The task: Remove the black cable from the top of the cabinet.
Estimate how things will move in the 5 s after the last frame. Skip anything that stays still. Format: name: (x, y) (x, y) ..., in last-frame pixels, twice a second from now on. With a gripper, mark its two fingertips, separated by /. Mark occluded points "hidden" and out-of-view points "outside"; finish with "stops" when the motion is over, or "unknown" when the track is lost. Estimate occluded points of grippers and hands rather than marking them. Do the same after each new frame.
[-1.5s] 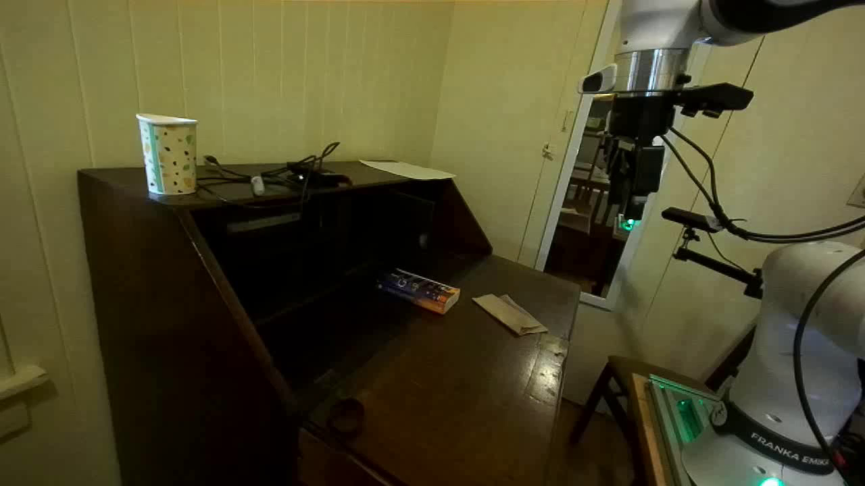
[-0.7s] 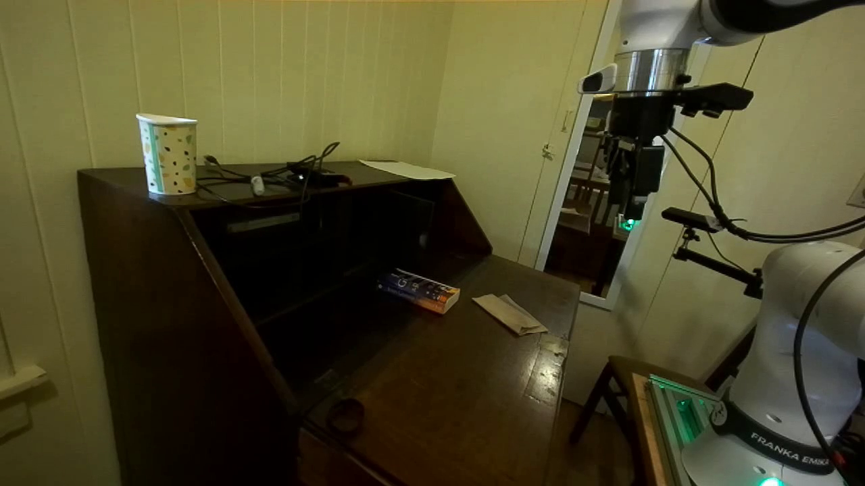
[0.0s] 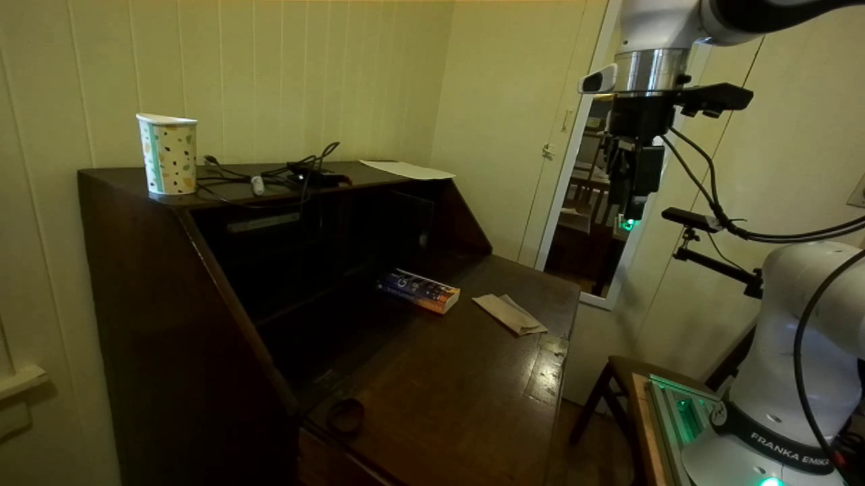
gripper: (613, 202)/(628, 217) (610, 196)/(623, 212) (570, 109)/(572, 129) (517, 63)/(506, 73) (509, 60)/(497, 69) (490, 58)/(472, 64) (418, 83)/(395, 91) (393, 111)/(371, 117) (388, 133)/(364, 138) (371, 166)/(348, 172) (355, 158)/(330, 164)

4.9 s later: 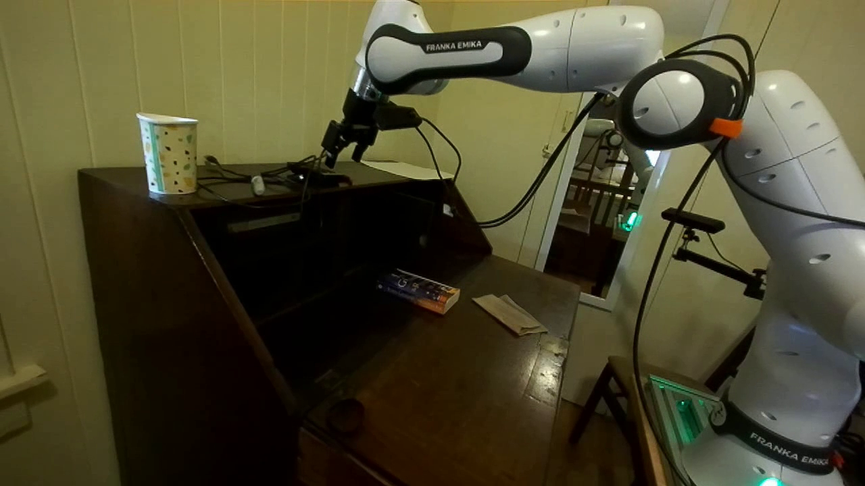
gripper: (356, 159)/(332, 165) (355, 158)/(330, 164) (354, 157)/(329, 162) (350, 155)/(323, 159) (345, 168)/(317, 170) (341, 173)/(313, 173) (338, 178)/(319, 178) (356, 159)/(337, 159) (406, 129)/(391, 132) (400, 141)/(383, 145) (385, 153)/(368, 161)

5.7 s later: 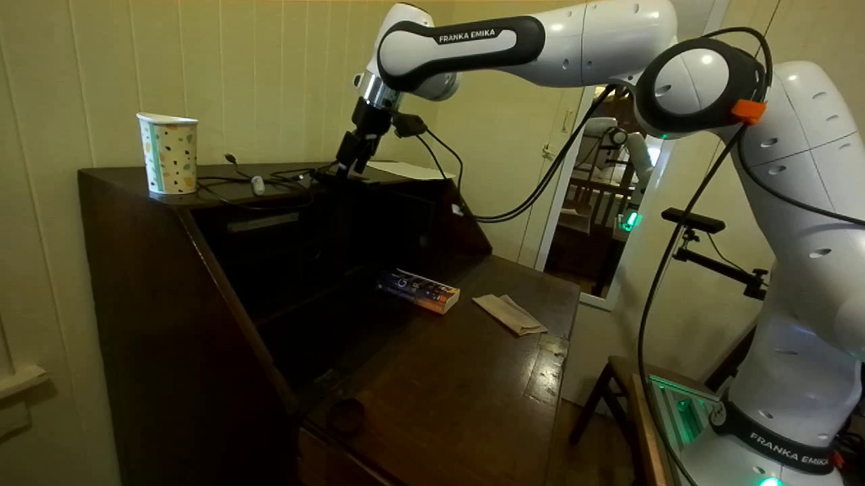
black cable with adapter: (299, 181) (299, 181) (299, 181) (299, 180) (308, 174) (339, 181) (374, 219) (364, 262) (349, 266) (344, 265) (336, 271)
white marker with black cap: (258, 184) (258, 184) (258, 184) (258, 184) (259, 184) (263, 187) (285, 227) (339, 347) stops
gripper: (359, 172)/(342, 178) (359, 180)/(342, 186) (356, 187)/(344, 191) (356, 187)/(344, 191) (356, 173)/(345, 175) (416, 166)/(407, 170) (451, 191)/(447, 198) (399, 224)/(391, 231) (372, 221)/(362, 229) (359, 219)/(348, 226) (340, 221)/(328, 229)

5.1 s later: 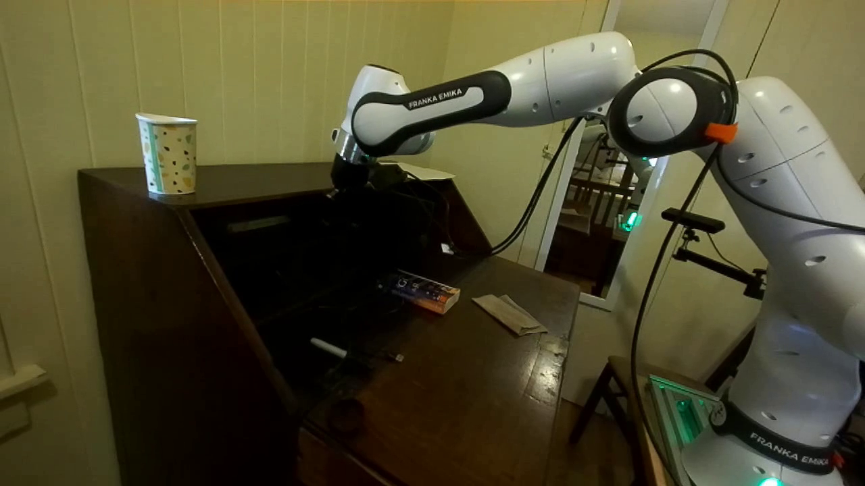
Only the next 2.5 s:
black cable with adapter: (334, 273) (333, 279) (334, 286) (338, 303) (341, 312) (342, 313)
gripper: (339, 224)/(327, 232) (338, 228)/(325, 236) (336, 228)/(322, 235) (338, 223)/(314, 232) (348, 214)/(324, 222) (375, 186)/(354, 193)

